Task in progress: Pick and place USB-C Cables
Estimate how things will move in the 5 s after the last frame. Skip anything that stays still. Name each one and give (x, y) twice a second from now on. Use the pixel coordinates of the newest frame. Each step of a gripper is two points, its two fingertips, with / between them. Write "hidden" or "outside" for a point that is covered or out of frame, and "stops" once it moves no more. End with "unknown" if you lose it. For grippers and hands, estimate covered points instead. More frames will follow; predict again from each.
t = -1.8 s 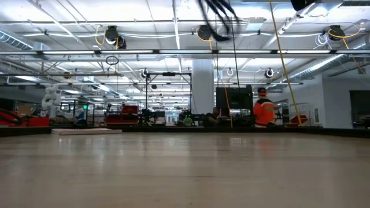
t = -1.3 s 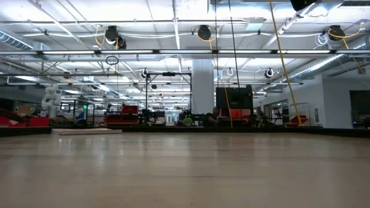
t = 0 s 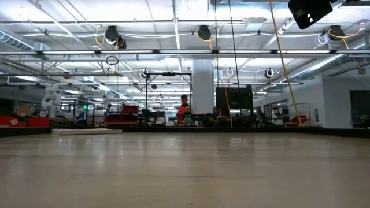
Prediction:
robot's left gripper: outside outside outside outside (122, 5)/(121, 5) (161, 26)/(161, 26) (144, 22)/(144, 22) (122, 32)/(122, 31) (112, 43)/(111, 43) (109, 52)/(109, 52) (109, 52)/(109, 52)
robot's right gripper: outside/(289, 4) outside/(289, 4) outside/(289, 4) outside outside outside (295, 1)/(295, 1) (280, 32)/(280, 32) (275, 51)/(275, 51) (273, 54)/(273, 54) (273, 50)/(273, 50)

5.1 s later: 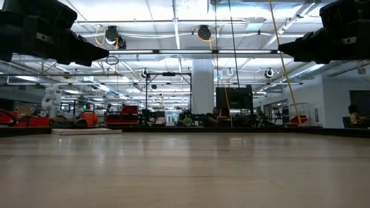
robot's left gripper: (109, 52)/(109, 52) (110, 46)/(110, 46) (110, 46)/(110, 45) (110, 45)/(110, 45) (108, 44)/(108, 44) (96, 42)/(96, 42) (90, 56)/(89, 56) (77, 40)/(77, 40) (86, 49)/(86, 49) stops
robot's right gripper: (275, 48)/(275, 48) (286, 41)/(286, 41) (293, 40)/(293, 40) (288, 50)/(288, 50) (287, 58)/(287, 58) (285, 46)/(285, 46) stops

